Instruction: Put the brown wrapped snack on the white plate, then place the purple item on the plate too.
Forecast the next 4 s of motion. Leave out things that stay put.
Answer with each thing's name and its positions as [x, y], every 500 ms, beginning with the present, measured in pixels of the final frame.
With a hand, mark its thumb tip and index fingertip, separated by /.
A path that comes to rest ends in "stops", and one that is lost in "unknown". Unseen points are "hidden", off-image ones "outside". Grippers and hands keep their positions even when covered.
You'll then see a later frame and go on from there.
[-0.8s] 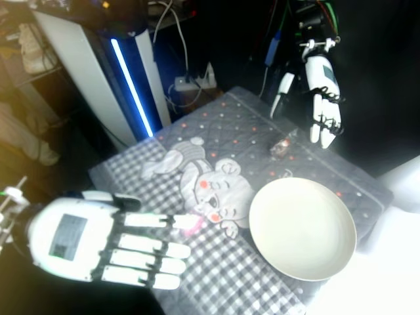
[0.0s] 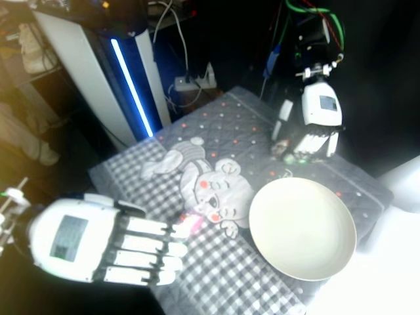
brown wrapped snack: [281, 148] [292, 173] [292, 203] [279, 235] stops
purple wrapped item: [191, 224] [191, 224] [191, 224] hidden hidden hidden hidden hidden [317, 216]
left robot hand: [144, 213]/[188, 232] [148, 215]/[190, 234] [170, 211]/[206, 223] [205, 207]/[233, 206] [193, 222]/[219, 226] [190, 217]/[214, 218] [192, 169]/[231, 147] [195, 121]/[248, 76] [197, 82]/[261, 20]
right robot hand: [274, 139]/[288, 158] [280, 163]/[304, 183] [285, 166]/[324, 193] [279, 137]/[334, 173] [255, 113]/[300, 143] [257, 107]/[301, 138] [276, 88]/[319, 114] [295, 69]/[336, 89] [311, 54]/[350, 70]

